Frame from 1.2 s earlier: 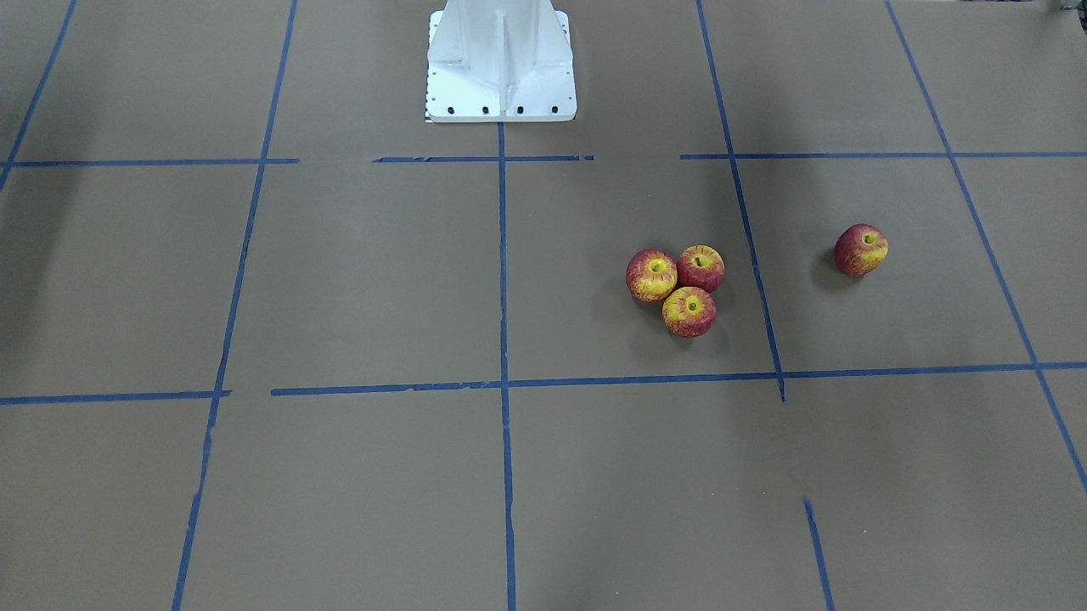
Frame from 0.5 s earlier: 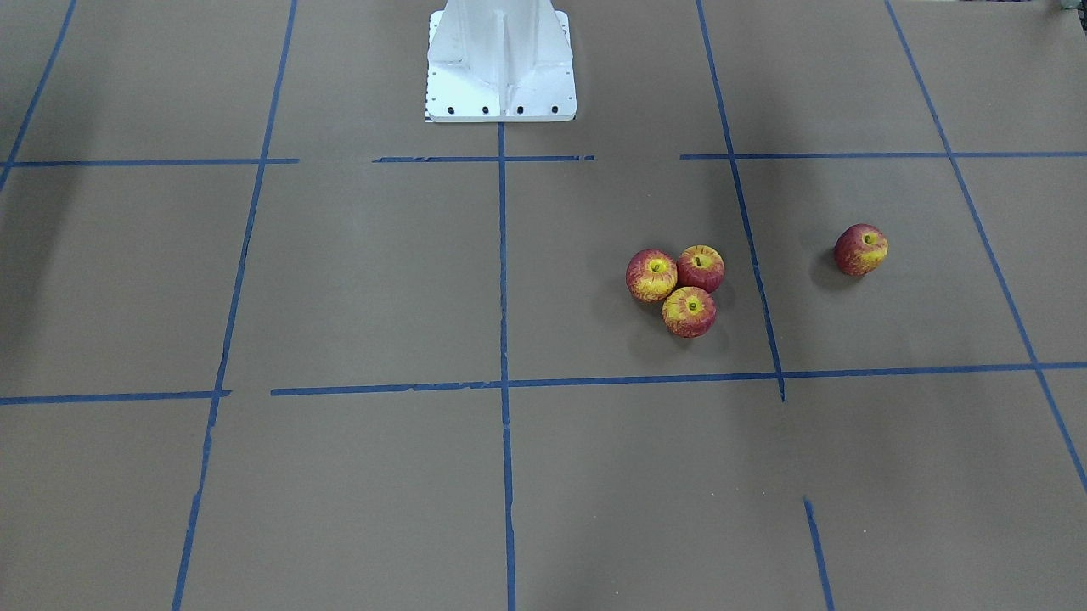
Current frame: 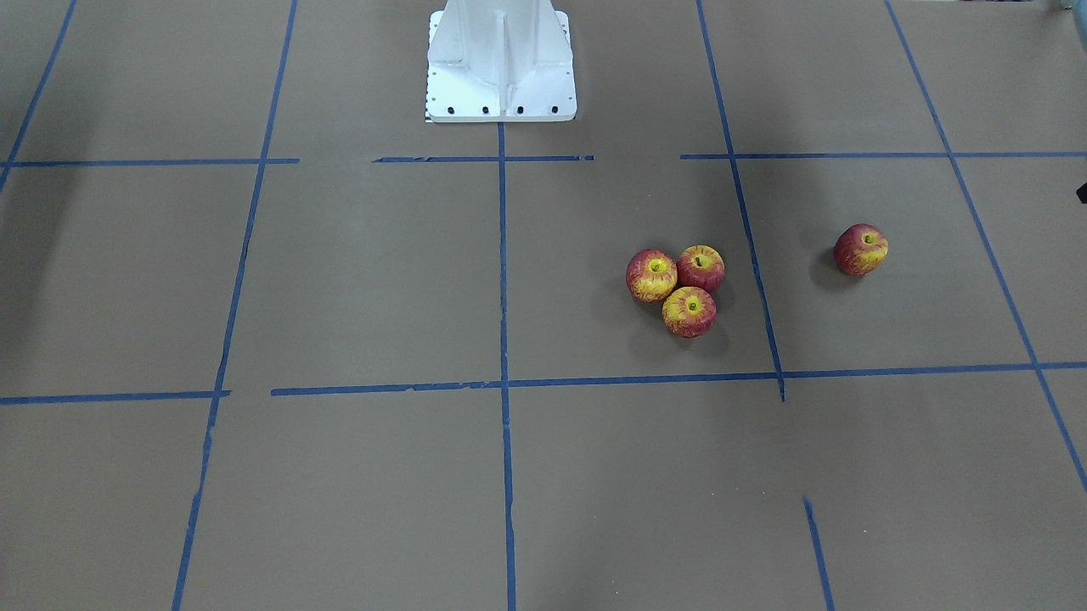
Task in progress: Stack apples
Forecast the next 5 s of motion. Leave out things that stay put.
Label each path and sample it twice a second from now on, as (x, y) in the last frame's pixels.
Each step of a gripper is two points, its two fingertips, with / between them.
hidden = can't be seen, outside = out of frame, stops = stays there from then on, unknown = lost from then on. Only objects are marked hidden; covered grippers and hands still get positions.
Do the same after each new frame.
red and yellow apple: (861, 251) (861, 251) (861, 251) (861, 251) (861, 251) (858, 251) (841, 247) (824, 244) (795, 246) (752, 254) (710, 262)
robot's left gripper: outside (1040, 235)/(977, 230) (937, 249)/(882, 250) (912, 253)/(859, 254) (903, 252)/(851, 254) (884, 248)/(834, 249) (874, 248)/(833, 249) (855, 239)/(816, 239) (786, 250)/(746, 257) (721, 256)/(680, 266) (716, 261)/(676, 272)

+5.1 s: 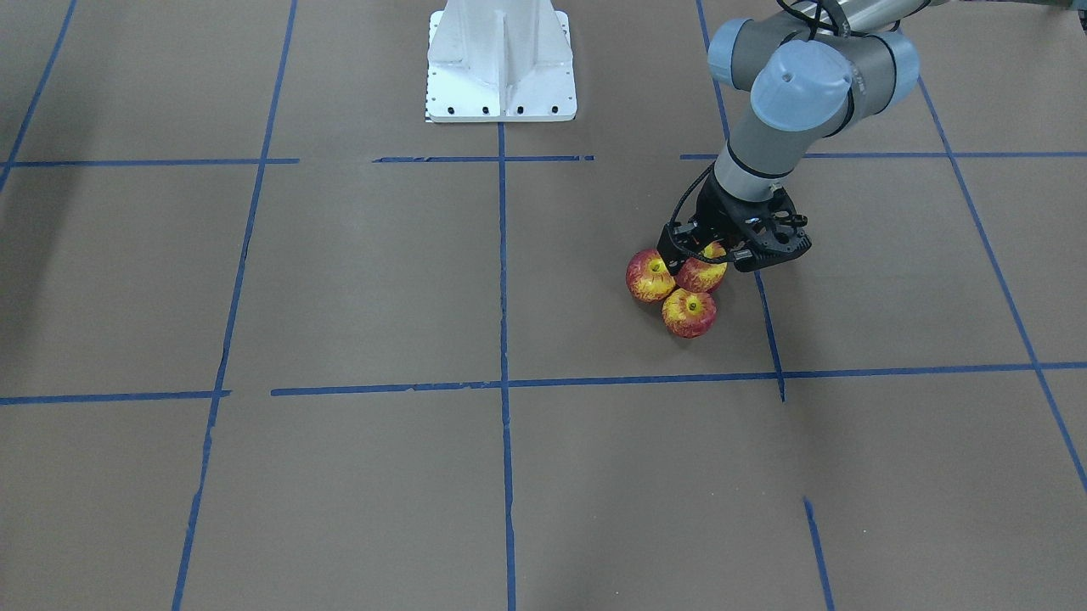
robot's left gripper: (718, 261)/(678, 273) (717, 263)/(678, 275) (711, 259)/(672, 270) (716, 256)/(669, 270) (724, 254)/(670, 268) (796, 269)/(736, 278) (980, 264)/(907, 262) outside outside stops

